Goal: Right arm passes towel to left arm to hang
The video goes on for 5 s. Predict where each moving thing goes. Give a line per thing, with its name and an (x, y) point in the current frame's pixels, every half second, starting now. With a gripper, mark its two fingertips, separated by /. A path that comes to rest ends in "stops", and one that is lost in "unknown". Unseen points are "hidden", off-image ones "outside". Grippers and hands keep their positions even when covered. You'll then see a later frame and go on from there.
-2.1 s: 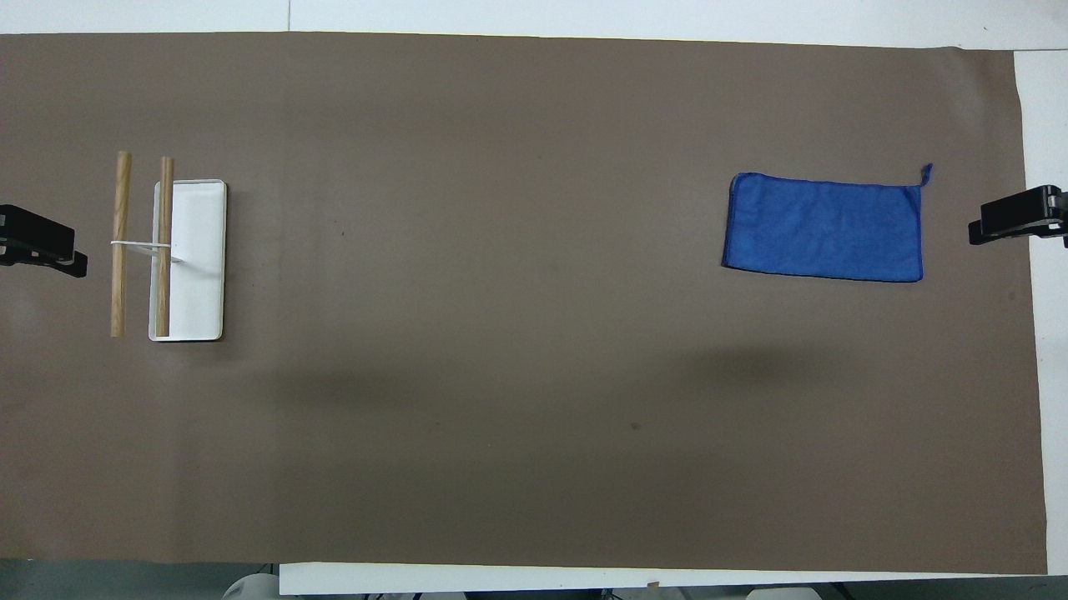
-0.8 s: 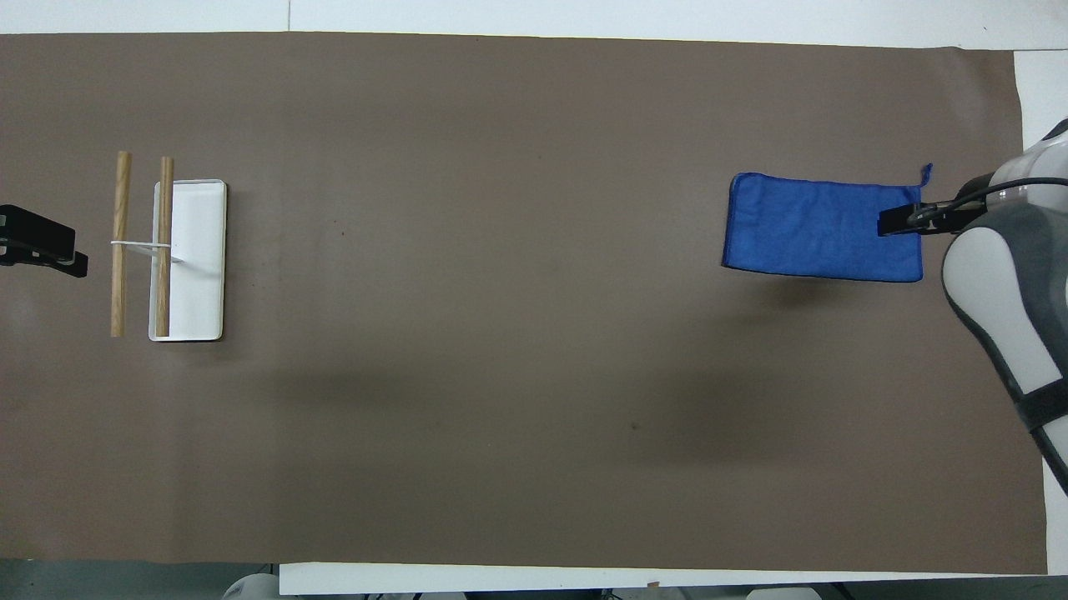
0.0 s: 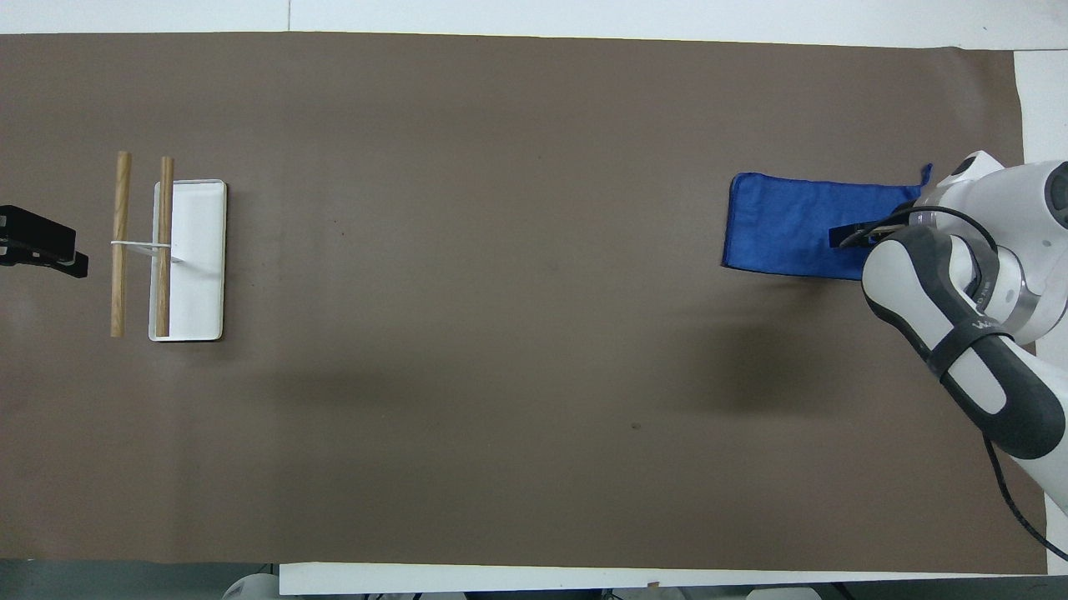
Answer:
blue towel: (824, 228) (824, 228) (827, 229) (821, 233) (807, 236) (761, 248) (662, 249) (520, 245) (400, 239) (338, 237) (320, 239)
robot's left gripper: (76, 267)/outside (76, 267)/outside (76, 267)/outside (76, 267)/outside (75, 268)/outside (89, 253)/(4, 286) (134, 226)/(83, 294) (190, 219)/(177, 302) (249, 214)/(253, 299) (283, 215)/(294, 293) (294, 214)/(305, 274)
robot's right gripper: (890, 235)/(833, 238) (881, 232)/(825, 238) (871, 234)/(828, 238) (853, 234)/(846, 235) (851, 236)/(844, 236) (797, 248)/(790, 244) (689, 239)/(682, 233) (542, 226)/(536, 217) (410, 219)/(405, 208) (372, 222)/(367, 211) (335, 225)/(331, 213)

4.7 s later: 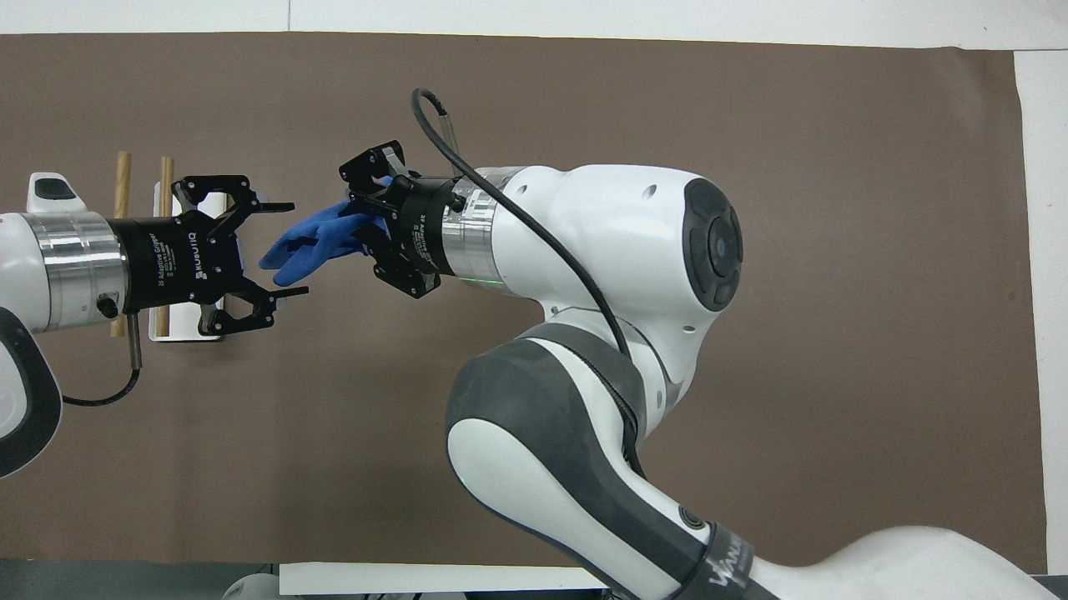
blue towel: (324, 238) (317, 239) (310, 238) (305, 237) (300, 243) (276, 253) (232, 262) (199, 247) (201, 236) (179, 236) (150, 228)
robot's left gripper: (285, 210)/(298, 285) (297, 221)/(306, 266) (302, 242)/(303, 243) (301, 236)/(301, 238) (275, 227)/(275, 229) (257, 238)/(256, 239) (199, 238)/(198, 239) (179, 230)/(178, 231) (164, 211)/(164, 212) (141, 207)/(141, 208) (75, 188)/(75, 190)
robot's right gripper: (352, 222)/(347, 210) (335, 224)/(331, 213) (335, 224)/(331, 212) (342, 238)/(327, 198) (366, 259)/(327, 175) (524, 251)/(457, 218) (742, 237)/(669, 225) (939, 234)/(856, 227) (993, 235)/(910, 229) stops

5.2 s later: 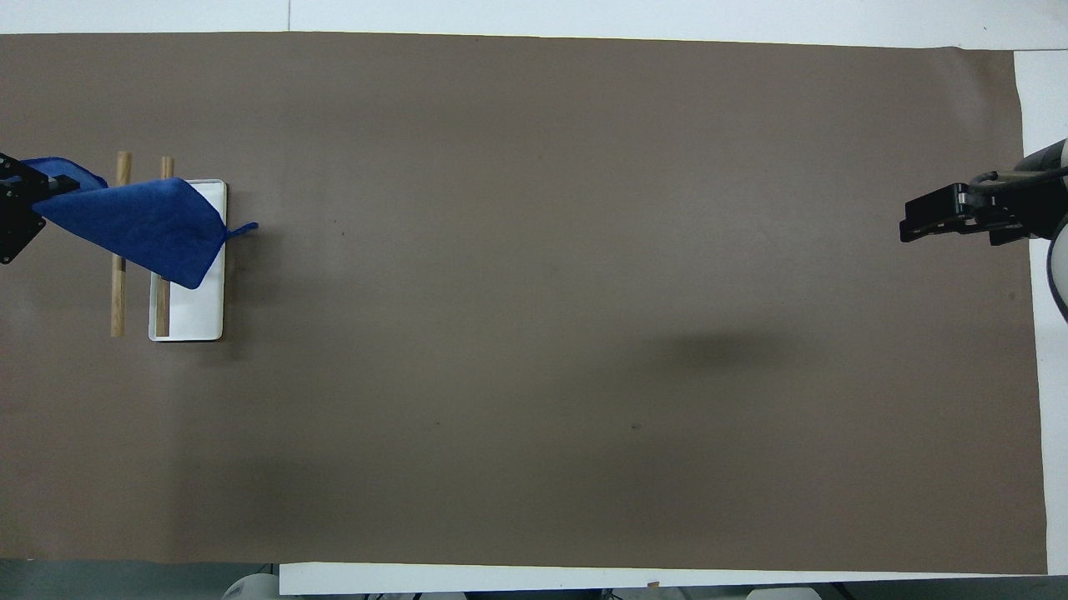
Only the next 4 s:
blue towel: (139, 223) (119, 223) (120, 226) (134, 229) (148, 231) (162, 232) stops
robot's left gripper: (66, 182)/(66, 184) (20, 179)/(20, 180) (26, 202)/(26, 204) (52, 223)/(52, 225) (36, 230)/(36, 243) outside outside (38, 230)/outside (64, 268)/outside

